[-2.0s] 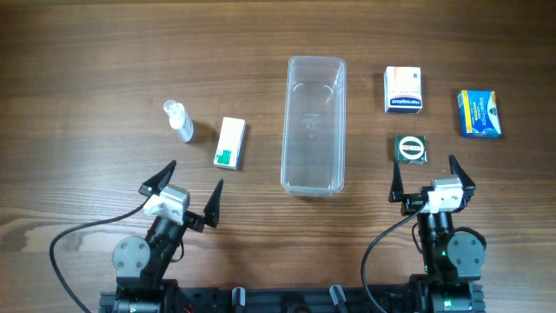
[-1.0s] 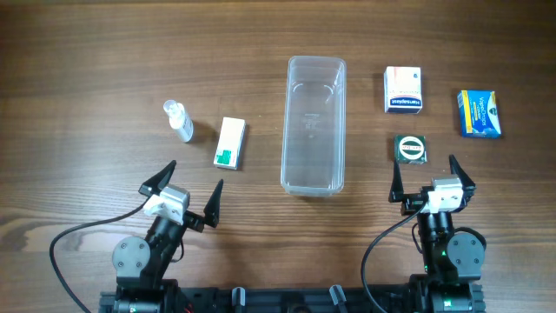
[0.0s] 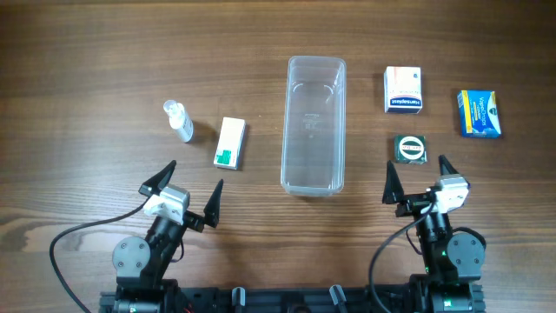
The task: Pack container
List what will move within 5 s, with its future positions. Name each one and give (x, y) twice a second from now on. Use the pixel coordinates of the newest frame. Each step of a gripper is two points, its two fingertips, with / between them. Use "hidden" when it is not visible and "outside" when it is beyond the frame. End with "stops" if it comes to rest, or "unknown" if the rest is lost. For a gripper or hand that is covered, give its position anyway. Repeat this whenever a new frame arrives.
white and blue Hansaplast box: (403, 90) (403, 90) (403, 90) (403, 90) (403, 90) (403, 90) (403, 90) (404, 90) (404, 75) (366, 72) (328, 83)
robot's right gripper: (392, 162)/(438, 157) (376, 172)/(406, 156) (404, 95)/(454, 93) (386, 92)/(429, 88) (385, 78)/(426, 74) (391, 87)/(430, 85) (386, 93)/(423, 91) (387, 98)/(417, 97) (393, 95)/(423, 95) (343, 84)/(375, 83) (310, 91)/(342, 93)

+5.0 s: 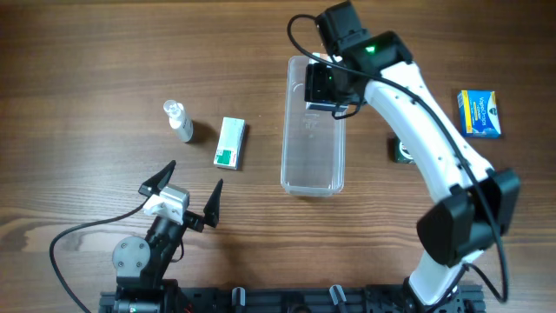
white and blue Hansaplast box: (328, 83) (320, 96) (317, 96) (314, 101) (313, 104) stops
blue and yellow VapoDrops box: (479, 114) (479, 114) (479, 114) (479, 114) (479, 114) (479, 114) (479, 114) (479, 114) (479, 114) (479, 114) (480, 95)
robot's right gripper: (310, 91)/(342, 93) (304, 104)/(333, 105) (300, 103)/(329, 104) (299, 108)/(327, 109) (297, 107)/(329, 108) (298, 82)/(338, 82) (460, 39)/(512, 42) (482, 88)/(526, 92) (466, 107)/(505, 111) (459, 119)/(494, 122) (462, 115)/(492, 121)

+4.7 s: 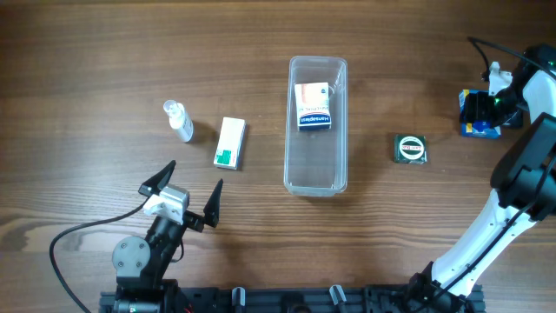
blue and yellow VapoDrops box: (480, 114) (480, 79) (432, 78) (377, 81) (323, 85) (315, 95) (315, 116) stops
robot's right gripper: (462, 119)/(493, 122) (462, 88)/(491, 95) (343, 63)/(377, 60) (301, 93)/(336, 94) (297, 91)/(330, 93) (298, 86)/(333, 88) (303, 93)/(332, 93) (339, 122)/(340, 122) (325, 145)/(325, 145) (320, 145)/(320, 145) (319, 142)/(319, 142)

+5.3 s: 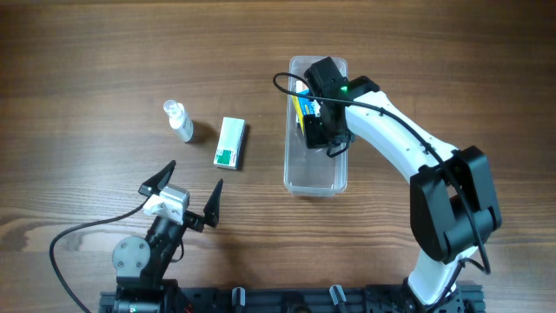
blue and yellow VapoDrops box: (315, 111) (314, 104) (313, 98) (313, 95) (313, 95) (313, 95) (313, 95) (313, 95) (313, 92) (313, 90) (313, 88)
robot's right gripper: (318, 141)/(318, 141) (314, 134)/(314, 134) (309, 120)/(309, 120) (310, 107)/(310, 107) (312, 121)/(312, 121) (309, 117)/(309, 117) (312, 125)/(312, 125) (309, 124)/(310, 124) (308, 116)/(308, 116) (311, 111)/(312, 111) (379, 117)/(427, 116)

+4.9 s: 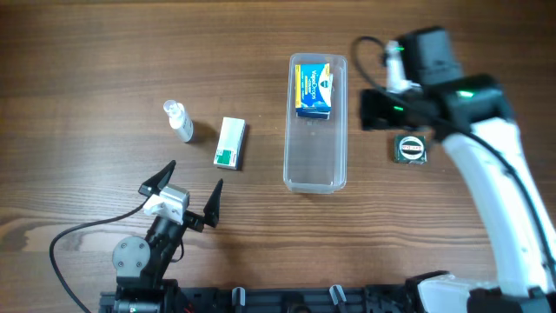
small dark green box with round logo: (410, 149) (410, 149) (410, 149) (410, 149) (410, 149) (410, 149) (409, 146) (396, 125) (340, 87) (330, 82) (321, 79)
robot's right gripper: (362, 112)/(405, 109) (411, 131)/(457, 136) (395, 148)/(436, 151) (392, 152)/(428, 154) (388, 149)/(426, 150) (386, 155)/(423, 155) (392, 154)/(417, 155) (388, 121)/(413, 126) (320, 86)/(347, 87) (313, 75)/(339, 77) (306, 81)/(331, 81)

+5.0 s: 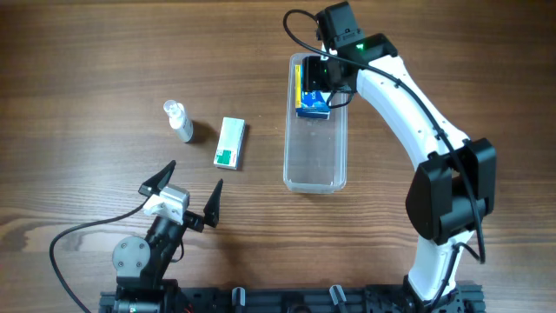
robot's left gripper: (176, 162)/(219, 180) (176, 162)/(219, 180) (176, 162)/(219, 180) (176, 162)/(219, 180) (176, 162)/(219, 180) (176, 162)/(219, 180) (176, 162)/(219, 180) (181, 163)/(223, 182) (232, 191)/(253, 235) (196, 132)/(233, 144) (209, 131)/(252, 141)
robot's right gripper: (306, 81)/(331, 81) (305, 82)/(330, 82) (303, 81)/(332, 82) (304, 70)/(338, 71) (439, 63)/(475, 89) (465, 76)/(496, 109) (467, 71)/(497, 104) stops

